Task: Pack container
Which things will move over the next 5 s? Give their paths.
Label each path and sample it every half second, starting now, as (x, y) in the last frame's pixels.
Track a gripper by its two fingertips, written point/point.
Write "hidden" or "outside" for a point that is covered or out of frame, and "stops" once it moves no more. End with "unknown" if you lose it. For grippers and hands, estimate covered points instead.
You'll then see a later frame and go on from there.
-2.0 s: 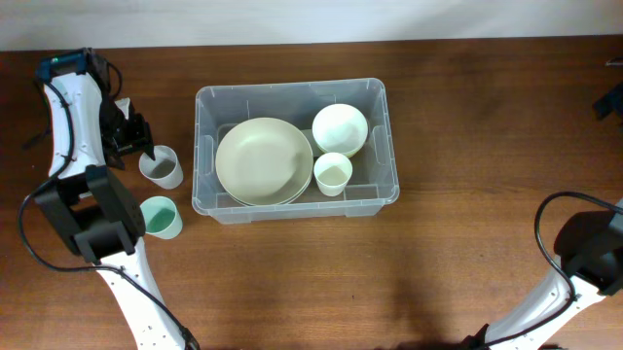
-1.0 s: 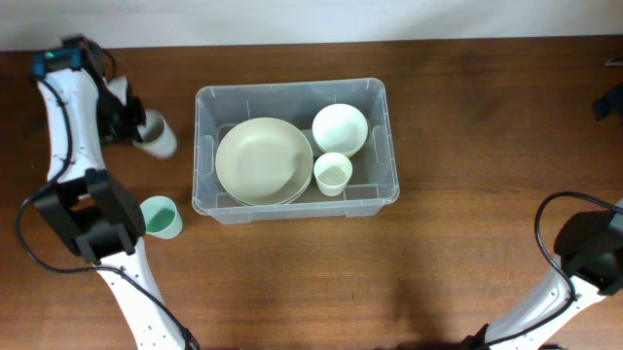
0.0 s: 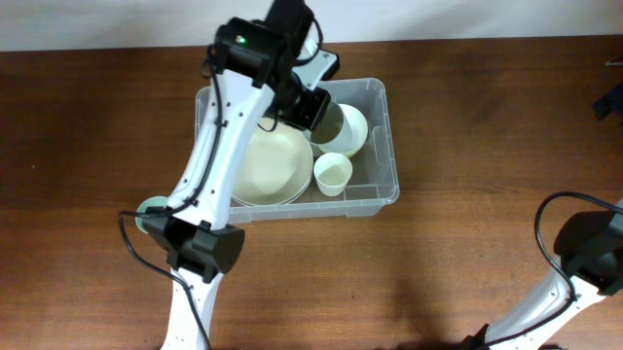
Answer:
grey cup: (331, 127) (327, 156) (332, 169) stops
green cup: (160, 218) (160, 218) (160, 218) (160, 218) (160, 218) (160, 218) (160, 218) (154, 207) (147, 194) (141, 181) (179, 121)
robot's left gripper: (314, 125)/(314, 125) (311, 151)/(311, 151) (311, 158)/(321, 162) (253, 133)/(299, 142) (86, 153)/(142, 123) (87, 236)/(130, 193) (120, 252)/(157, 213) (128, 252)/(164, 215) (145, 236)/(150, 230) (141, 217)/(141, 217) (141, 102)/(141, 102)

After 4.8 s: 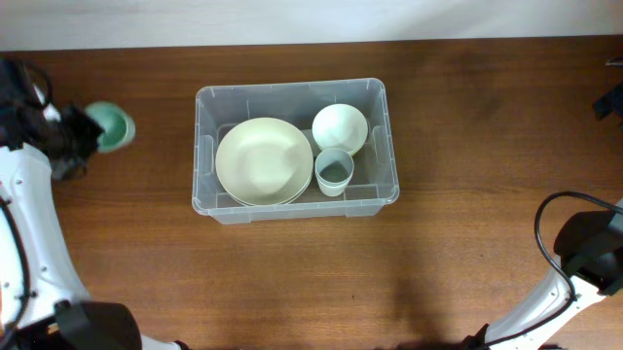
green cup: (109, 126) (283, 114) (329, 153) (333, 161) (335, 165) stops
robot's left gripper: (95, 146)/(95, 145) (261, 120)/(261, 120) (309, 151)/(309, 151) (287, 149)/(331, 154) (236, 150)/(285, 154) (231, 154)/(281, 159) (243, 115)/(289, 133) (214, 105)/(264, 120) (189, 165)/(243, 176) (155, 207)/(212, 209) (148, 224)/(204, 222)

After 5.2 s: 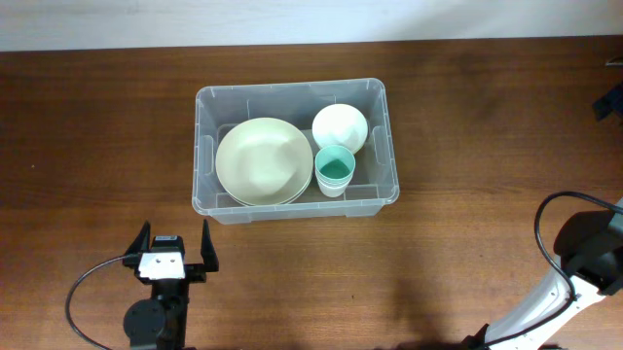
robot's right gripper: (600, 120)/outside (600, 120)/outside (600, 120)/outside (600, 120)/outside (576, 34)/(617, 74) (472, 121)/(533, 128) (457, 197)/(518, 196) (444, 206)/(503, 200) (433, 216)/(486, 209) stops

